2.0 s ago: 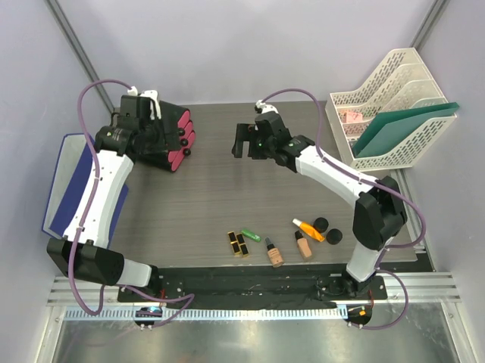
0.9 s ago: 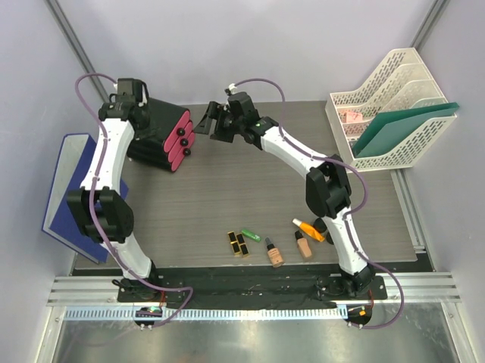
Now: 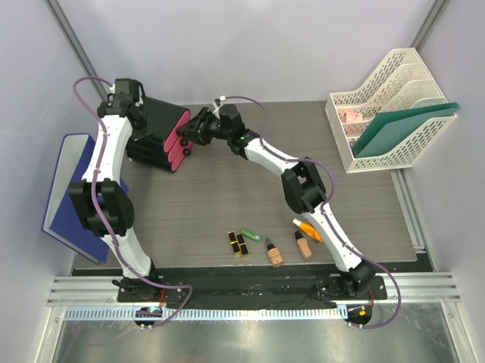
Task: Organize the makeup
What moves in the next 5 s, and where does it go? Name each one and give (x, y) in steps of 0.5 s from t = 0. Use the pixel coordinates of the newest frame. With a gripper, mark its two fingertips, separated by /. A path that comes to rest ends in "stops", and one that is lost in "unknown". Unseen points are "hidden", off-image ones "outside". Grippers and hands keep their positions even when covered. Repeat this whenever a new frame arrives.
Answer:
pink drawer with black knob: (164, 125) (164, 125) (169, 127) (177, 129) (182, 132) (184, 132) (189, 134) (191, 134) stops
robot's left gripper: (151, 137)/(151, 137) (151, 137)/(151, 137) (149, 140)/(149, 140) (149, 141)/(149, 141) (148, 142)/(148, 142) (149, 146)/(149, 146) (151, 148)/(151, 148) (150, 128)/(150, 128) (160, 120)/(160, 120) (163, 124)/(163, 124) (164, 125)/(164, 125)
robot's right gripper: (177, 131)/(182, 138) (177, 132)/(180, 137) (181, 133)/(184, 138) (193, 138)/(197, 142) (199, 140)/(203, 144) (199, 141)/(212, 151) (222, 144)/(242, 151) (256, 179)/(279, 180) (286, 214)/(309, 212) (294, 226)/(317, 222) (291, 223)/(308, 218)

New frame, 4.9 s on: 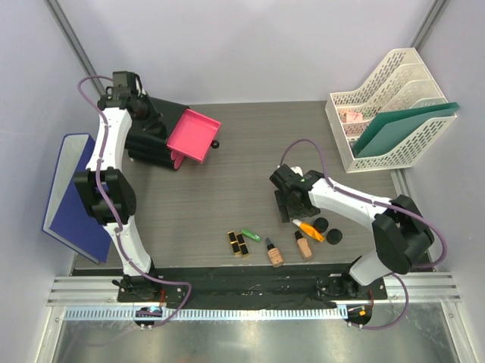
orange tube with white cap: (309, 230) (306, 229) (286, 185) (238, 155) (205, 138) (194, 136) (206, 142) stops
robot's right gripper: (290, 220)/(309, 215) (301, 221)/(303, 221) (283, 170)/(286, 169) (233, 133)/(237, 132) (199, 123)/(202, 123) (191, 121)/(193, 121) (185, 115)/(205, 120) (195, 117)/(218, 119) (254, 181)/(278, 175) (293, 240)/(316, 233) (289, 258)/(312, 249)

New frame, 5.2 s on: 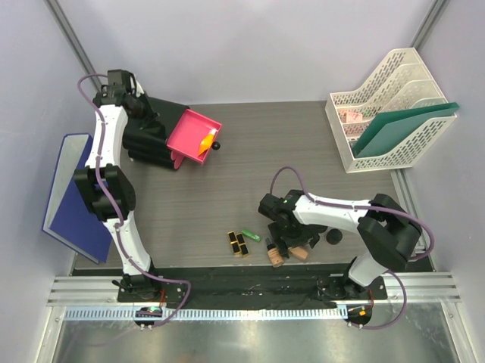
slim foundation bottle with black cap: (296, 250) (292, 236) (238, 169) (214, 144) (195, 129) (192, 136) stops
robot's right gripper: (290, 255)/(311, 247) (289, 236)/(298, 233) (234, 167)/(242, 164) (207, 141)/(216, 140) (189, 128)/(196, 131) (182, 129)/(196, 136) (183, 122)/(201, 130) (222, 124)/(247, 125) (265, 237)/(288, 227) (266, 259)/(283, 249) (274, 255)/(282, 250)

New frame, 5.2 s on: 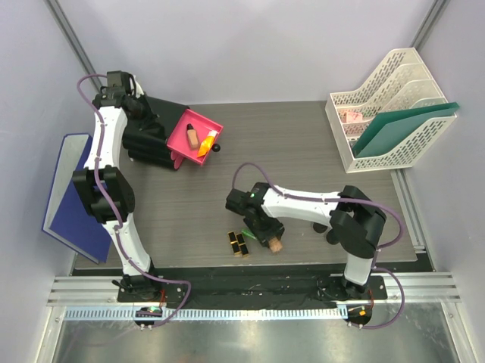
labelled foundation pump bottle: (272, 240) (235, 172) (210, 144) (193, 130) (187, 130) (184, 143) (187, 146) stops
robot's right gripper: (270, 244)/(278, 238) (231, 173)/(241, 169) (203, 146)/(212, 145) (185, 132)/(193, 132) (180, 131)/(187, 132) (177, 127)/(190, 129) (190, 124)/(198, 125) (238, 113)/(238, 113) (226, 146)/(226, 146) (216, 152)/(216, 152) (214, 147)/(214, 147)

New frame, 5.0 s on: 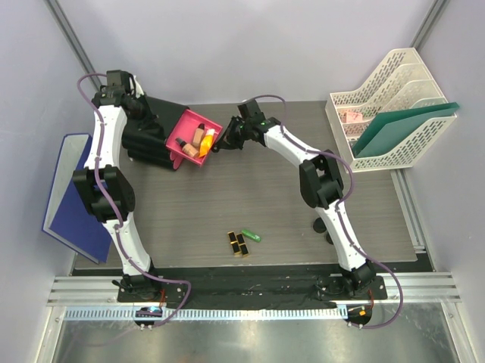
pink drawer with black knob: (194, 137) (186, 133) (183, 132) (183, 132) (183, 132) (183, 131) (179, 130) (173, 127) (168, 126) (166, 125) (165, 124)
orange tube with white cap: (207, 143) (198, 136) (195, 135) (196, 135) (196, 135) (195, 134) (190, 132) (183, 129) (178, 128) (176, 126) hidden
slim foundation bottle with black cap: (199, 135) (190, 129) (187, 128) (187, 128) (187, 128) (187, 128) (182, 126) (178, 125) hidden hidden hidden
labelled foundation pump bottle: (188, 148) (179, 143) (177, 141) (177, 141) (177, 141) (176, 141) (173, 140) (167, 138) hidden hidden hidden
robot's right gripper: (214, 147)/(214, 147) (205, 133)/(205, 133) (186, 131)/(186, 131) (196, 119)/(196, 119) (225, 125)/(225, 125) (209, 141)/(209, 141) (198, 130)/(198, 130) (191, 133)/(191, 133) (185, 130)/(185, 130) (182, 127)/(182, 127) (180, 126)/(180, 126)

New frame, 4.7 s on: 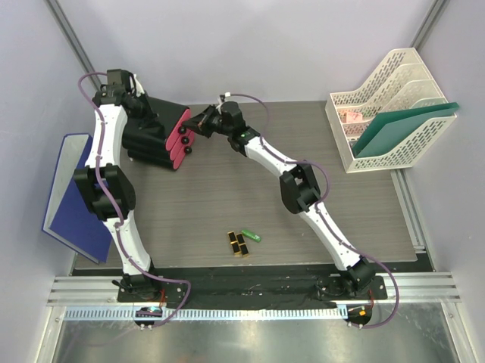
robot's right gripper: (180, 126)/(180, 126) (183, 129)/(183, 129) (198, 111)/(202, 113) (229, 203)/(248, 195) (247, 228)/(267, 217) (241, 226)/(261, 215) (206, 192)/(225, 187) (190, 149)/(200, 155) (178, 142)/(184, 150) (183, 136)/(188, 145) (184, 137)/(188, 145)

